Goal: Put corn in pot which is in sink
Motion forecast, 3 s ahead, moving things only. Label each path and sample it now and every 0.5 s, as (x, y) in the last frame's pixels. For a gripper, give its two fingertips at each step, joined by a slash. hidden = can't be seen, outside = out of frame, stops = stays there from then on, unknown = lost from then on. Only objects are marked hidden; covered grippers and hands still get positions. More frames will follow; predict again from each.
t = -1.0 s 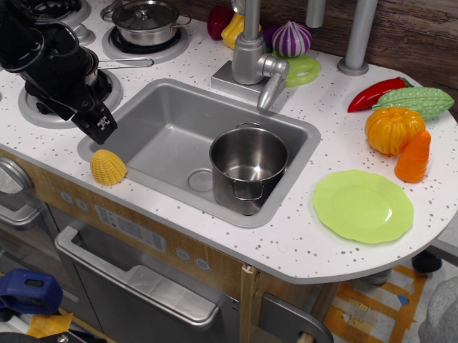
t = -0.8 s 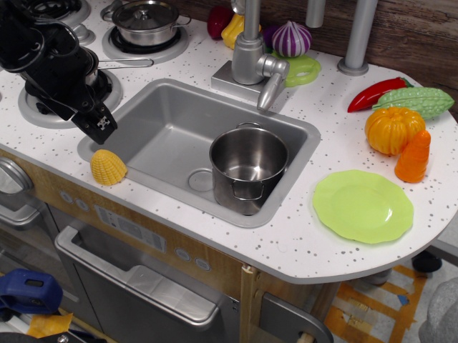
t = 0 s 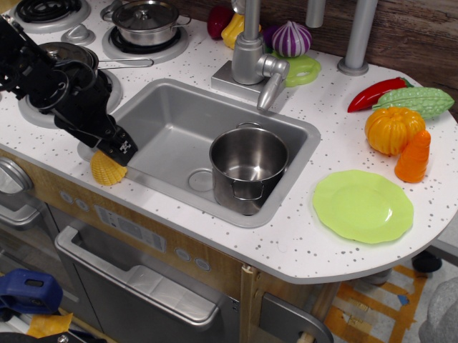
yellow toy corn: (108, 168) (109, 168) (111, 169) (114, 159) (155, 137) (206, 124) (227, 121)
black robot gripper: (130, 160)/(118, 151) (127, 168)/(115, 152) (126, 172)/(120, 157) (131, 162)/(124, 147) (174, 140)/(166, 126) (227, 126)/(218, 112) (248, 122)/(238, 109)

